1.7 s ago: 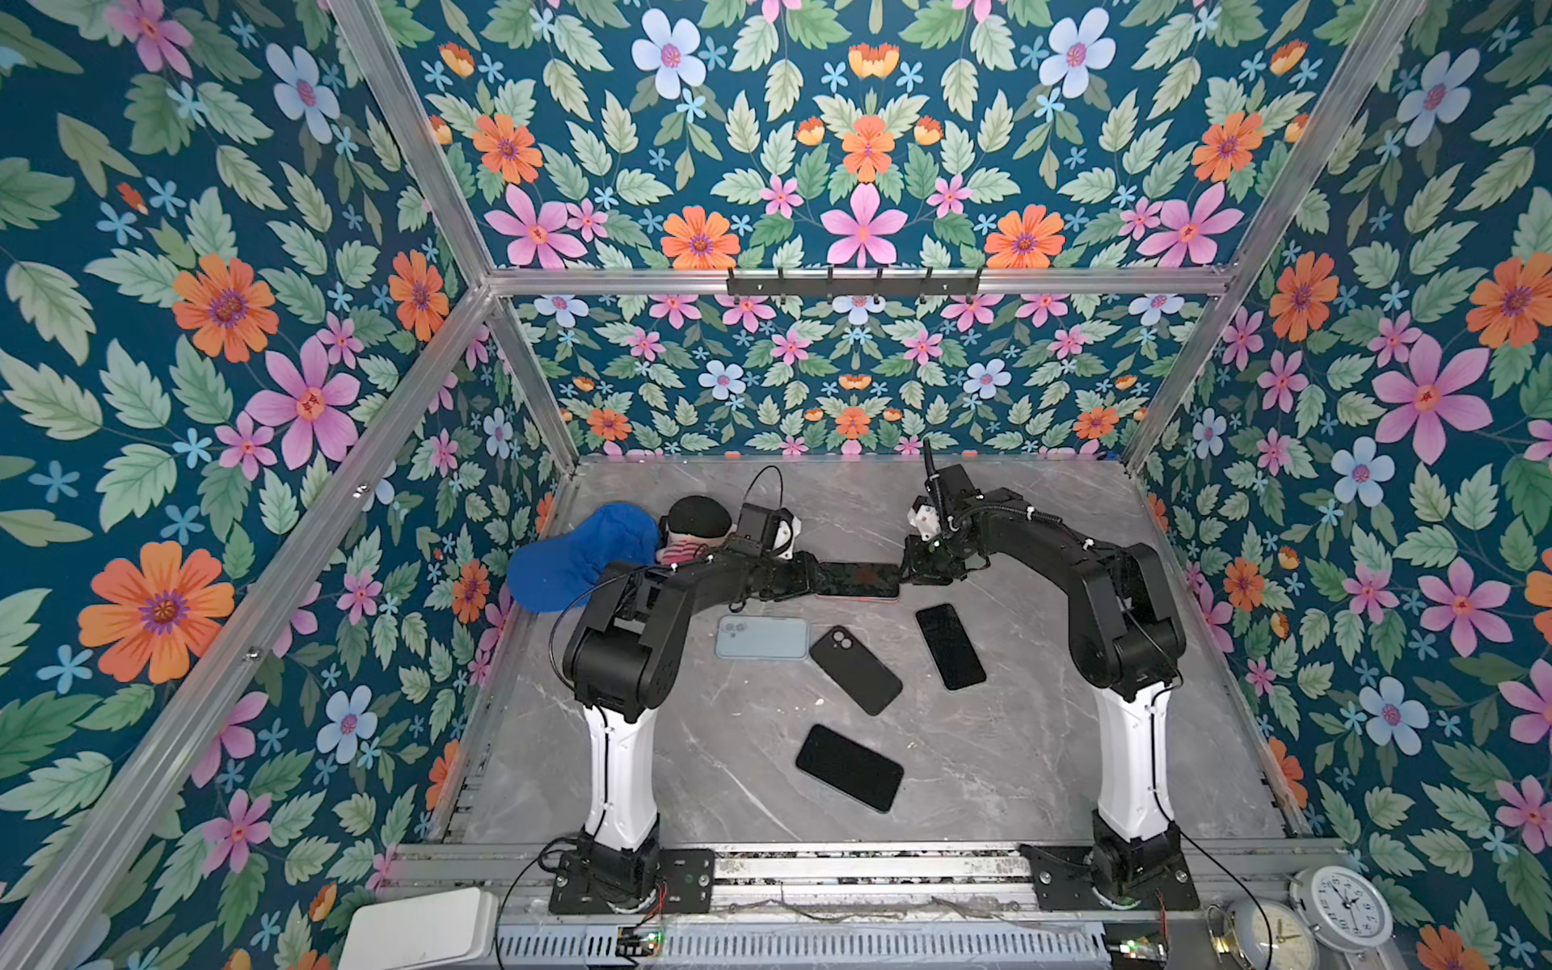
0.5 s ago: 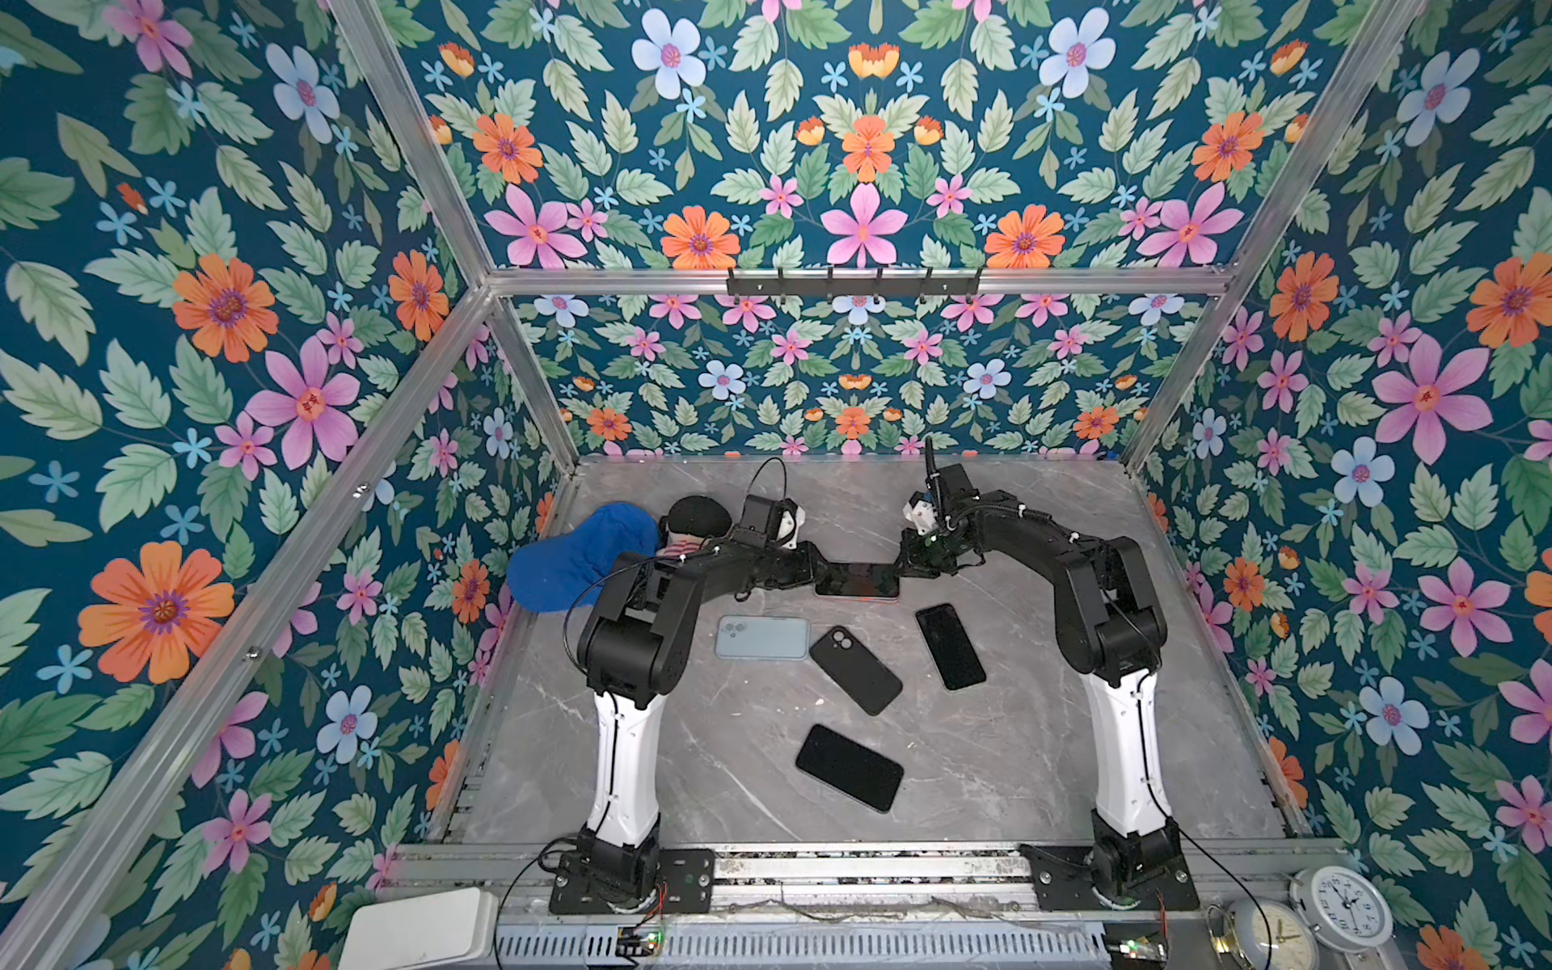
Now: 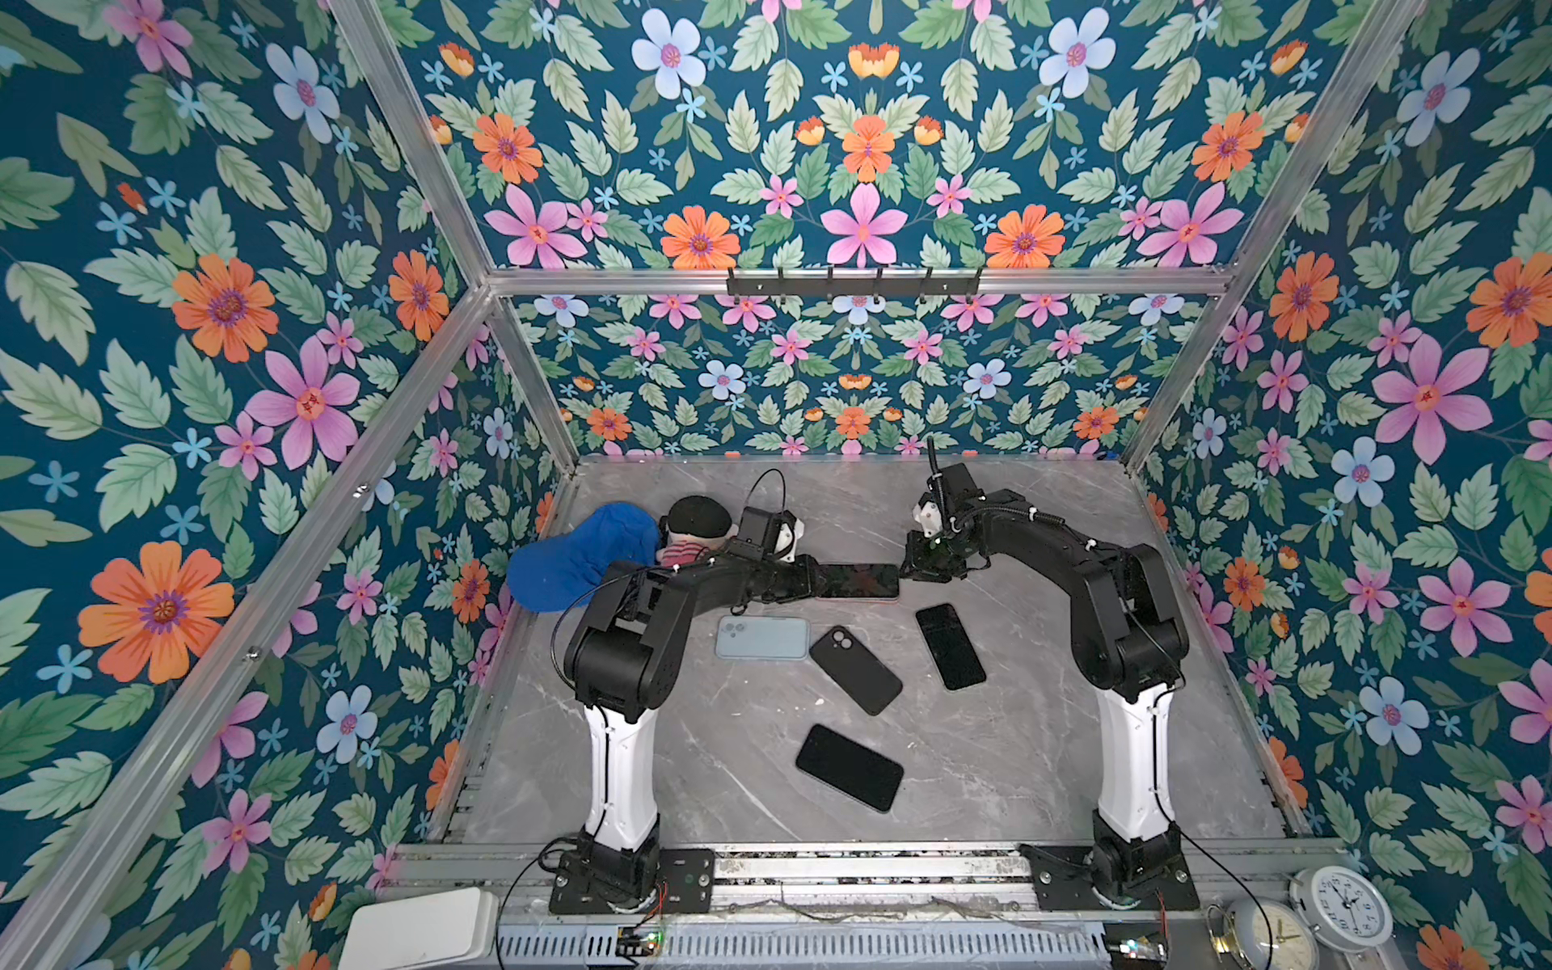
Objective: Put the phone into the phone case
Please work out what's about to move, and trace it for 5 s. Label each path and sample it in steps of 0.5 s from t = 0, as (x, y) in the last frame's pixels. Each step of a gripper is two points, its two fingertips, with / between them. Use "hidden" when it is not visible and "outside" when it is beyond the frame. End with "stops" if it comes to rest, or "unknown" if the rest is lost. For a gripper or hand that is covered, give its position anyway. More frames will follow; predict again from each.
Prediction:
robot's left gripper: (811, 587)/(828, 583) (810, 591)/(826, 588) (811, 591)/(827, 588) (812, 591)/(828, 588) (812, 591)/(828, 587) (813, 590)/(828, 587) (810, 589)/(826, 585) (806, 600)/(829, 595) (826, 602)/(847, 597) (839, 590)/(856, 585) (858, 577)/(874, 574)
robot's right gripper: (901, 574)/(912, 577) (895, 596)/(903, 598) (896, 591)/(901, 592) (895, 588)/(900, 589) (894, 594)/(899, 595) (897, 599)/(898, 600) (897, 594)/(898, 595) (884, 564)/(900, 565) (868, 561)/(889, 561) (872, 586)/(886, 586) (883, 601)/(896, 603)

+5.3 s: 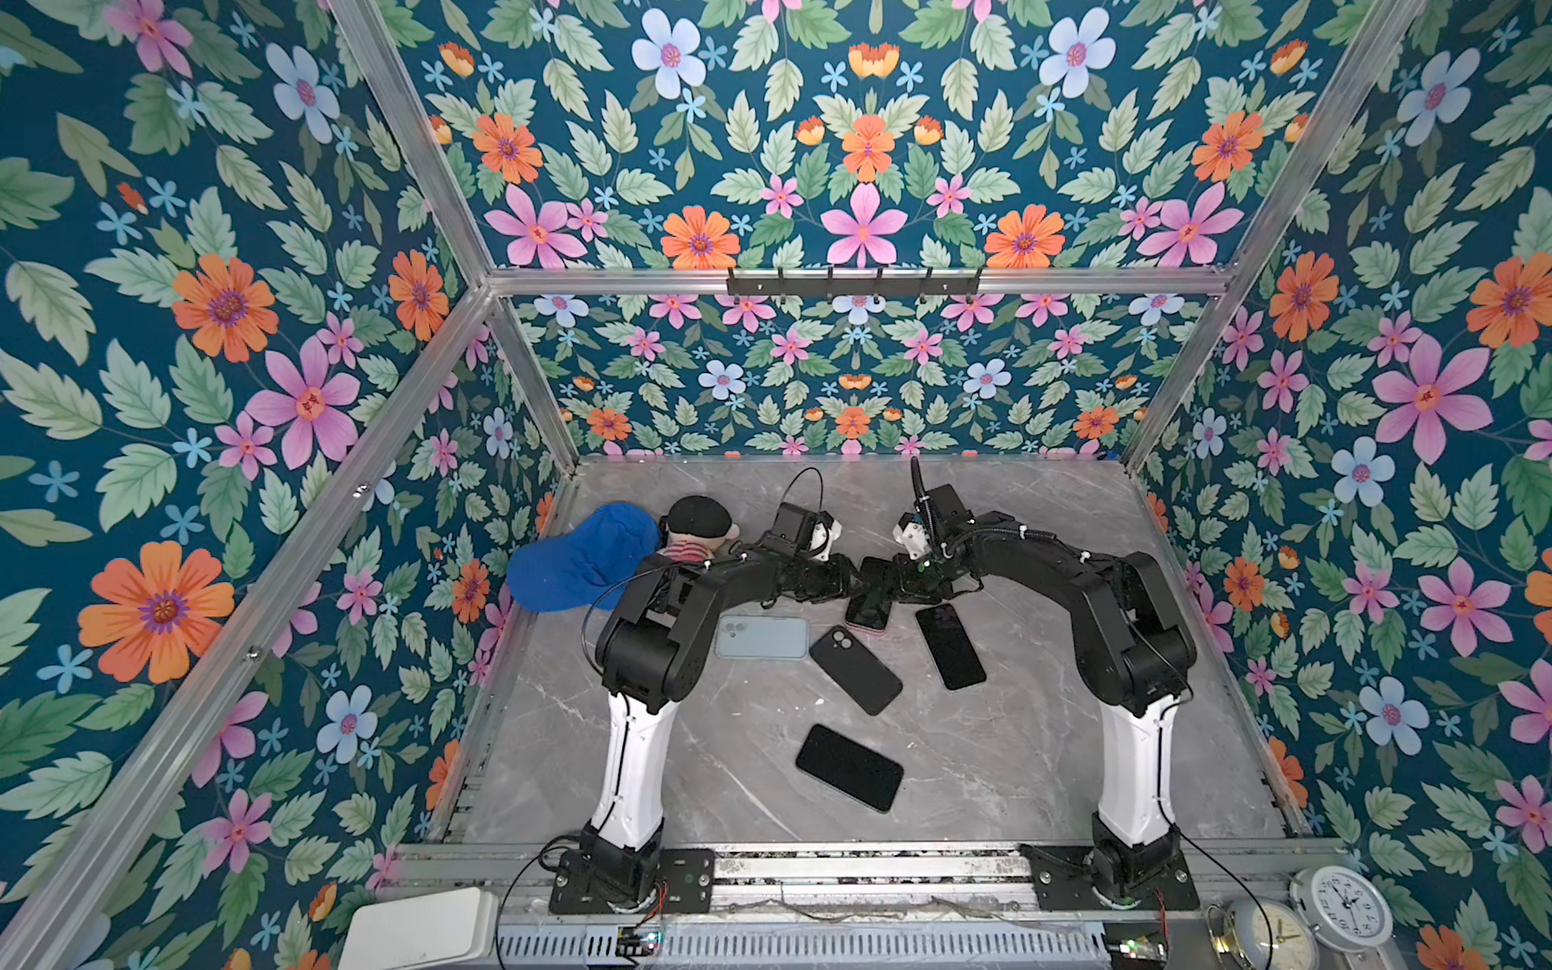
glossy phone in dark case: (873, 592) (871, 592) (868, 589) (872, 579) (879, 569) stops
robot's right gripper: (882, 597)/(898, 599) (878, 642)/(900, 635) (870, 633)/(891, 626) (880, 618)/(901, 612) (890, 609)/(909, 605) (892, 604)/(913, 605) (883, 605)/(903, 608) (882, 600)/(904, 604) (882, 596)/(905, 600) stops

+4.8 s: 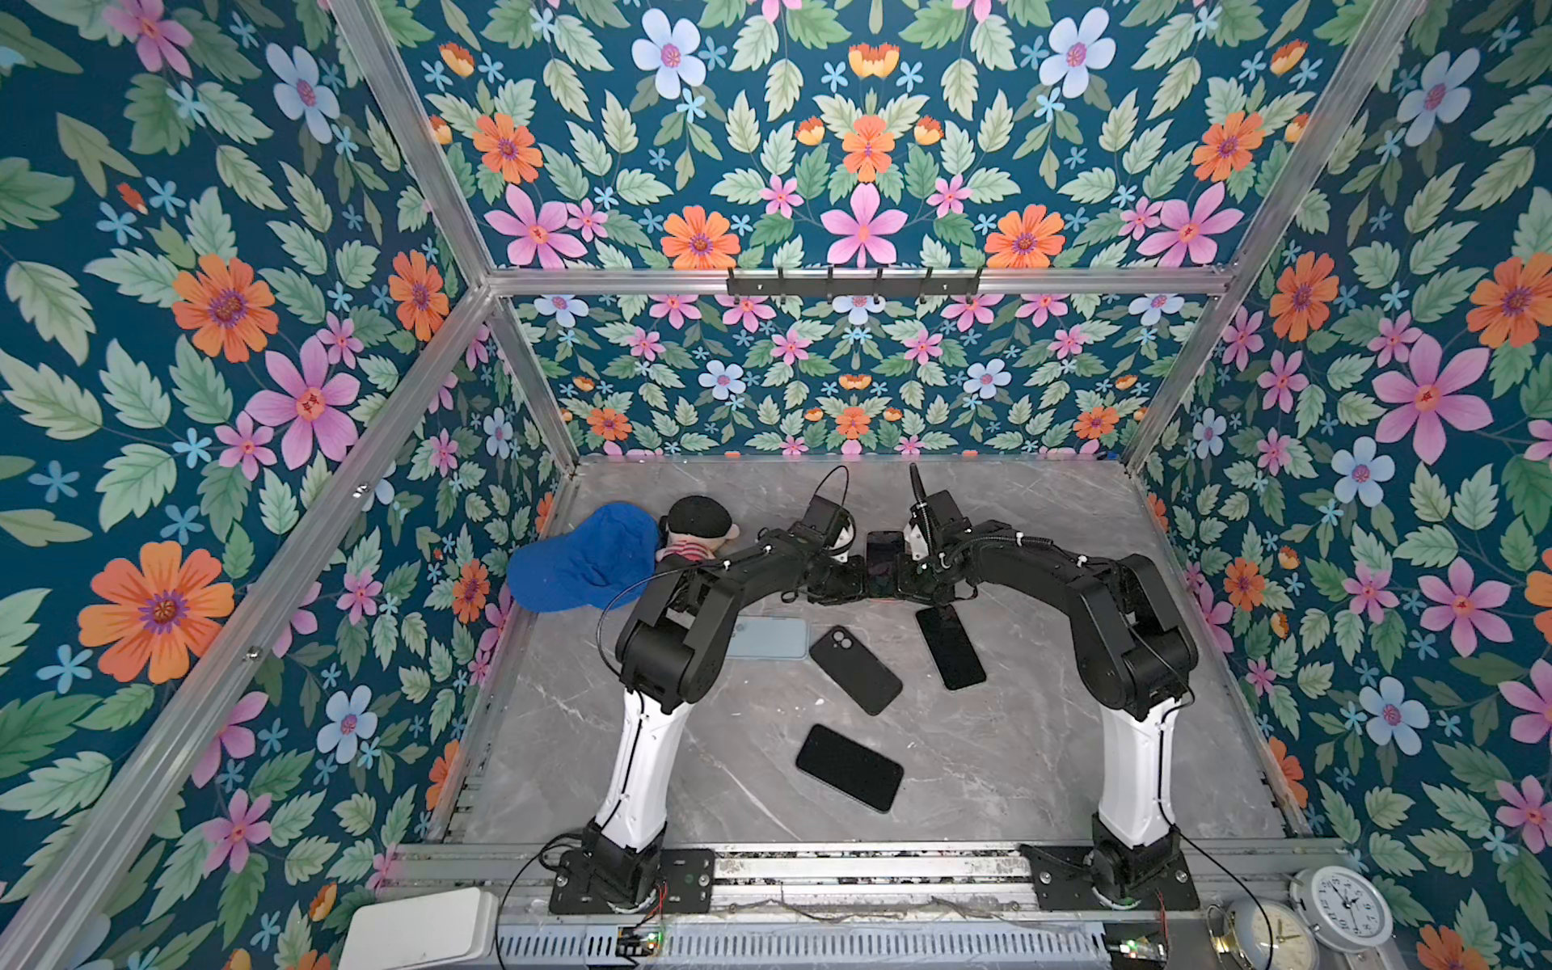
robot's left gripper: (857, 595)/(867, 593) (849, 594)/(864, 591) (859, 589)/(873, 585) (863, 589)/(873, 585) (863, 592)/(873, 589) (859, 596)/(871, 592) (866, 598)/(876, 594) (866, 598)/(876, 594) (860, 598)/(870, 595) (856, 576)/(871, 574) (859, 549)/(874, 546)
robot's right gripper: (888, 592)/(907, 596) (894, 589)/(909, 592) (898, 588)/(904, 589) (898, 592)/(901, 592) (902, 579)/(911, 582) (902, 588)/(916, 591) (900, 592)/(909, 594) (903, 593)/(908, 595) (904, 594)/(908, 595) (904, 578)/(918, 582) (901, 547)/(916, 552)

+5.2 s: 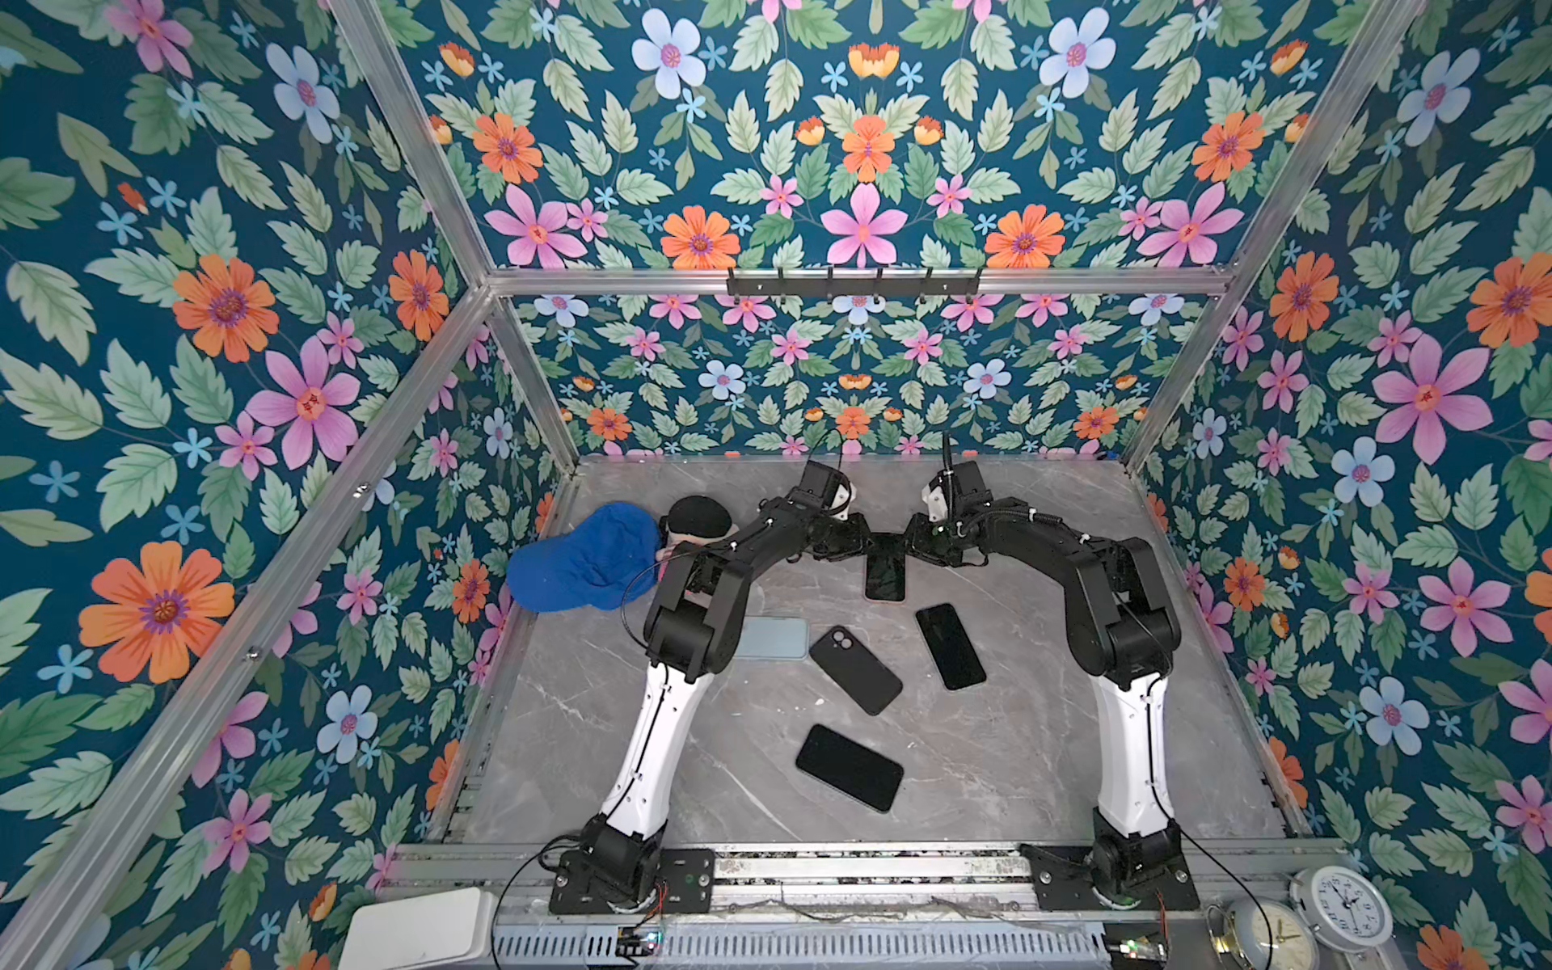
robot's left gripper: (861, 548)/(876, 545) (870, 550)/(879, 549) (871, 551)/(877, 550) (868, 554)/(873, 553) (852, 585)/(870, 582) (865, 598)/(881, 596) (867, 598)/(874, 598) (869, 597)/(871, 597) (869, 594)/(877, 593) (819, 585)/(837, 582) (806, 584)/(831, 581)
robot's right gripper: (899, 546)/(913, 551) (896, 551)/(909, 556) (901, 553)/(908, 556) (901, 552)/(906, 554) (900, 557)/(911, 562) (898, 586)/(911, 590) (894, 589)/(906, 592) (895, 588)/(906, 592) (894, 580)/(915, 586) (887, 573)/(918, 576) (871, 568)/(910, 567)

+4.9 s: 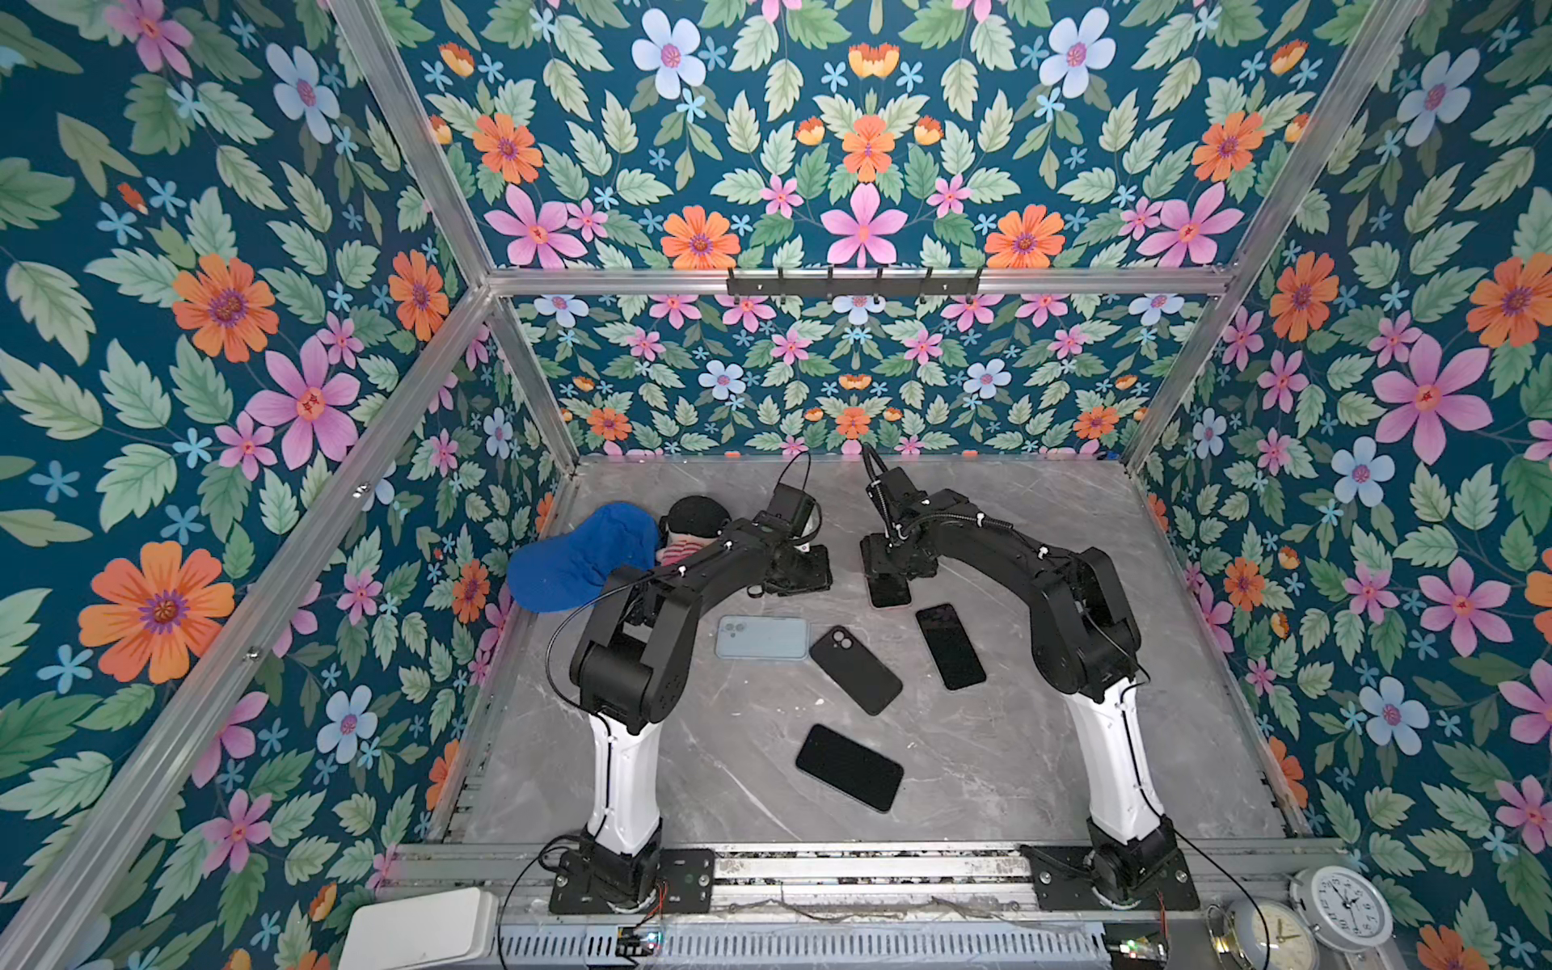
glossy phone in dark case: (885, 570) (885, 570) (885, 570) (888, 566) (906, 548) (927, 530) stops
robot's right gripper: (872, 568)/(910, 568) (868, 570)/(906, 568) (865, 574)/(905, 572) (866, 574)/(904, 572) (889, 541)/(927, 542) (911, 526)/(947, 527) (910, 533)/(946, 532) (912, 533)/(948, 533) (912, 533)/(949, 533) (914, 532)/(955, 533) (910, 559)/(946, 557)

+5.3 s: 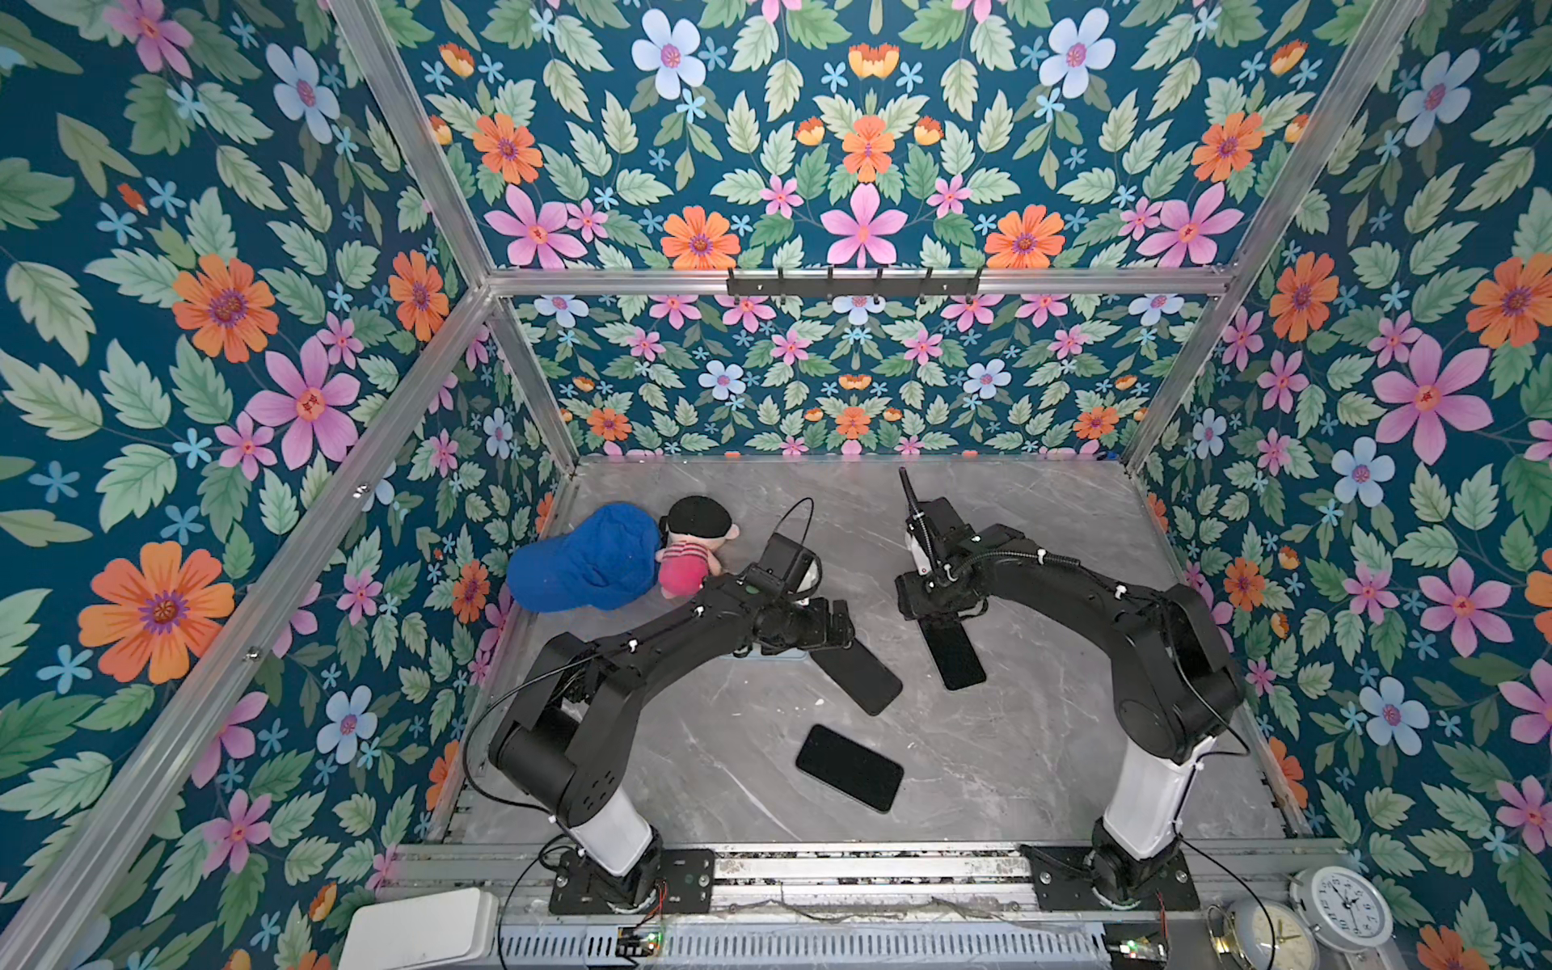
robot's left gripper: (800, 641)/(852, 634) (812, 677)/(864, 670) (819, 678)/(870, 670) (827, 673)/(877, 665) (834, 667)/(883, 658) (836, 657)/(885, 649) (846, 639)/(892, 629) (867, 622)/(901, 611) (883, 621)/(908, 608) (899, 615)/(916, 604) (900, 610)/(909, 603)
robot's right gripper: (903, 608)/(938, 601) (938, 660)/(980, 652) (940, 667)/(982, 659) (941, 675)/(989, 668) (934, 671)/(980, 664) (939, 670)/(978, 665) (939, 667)/(979, 663) (938, 666)/(977, 662) (932, 664)/(970, 661) (923, 658)/(960, 653) (921, 655)/(957, 651)

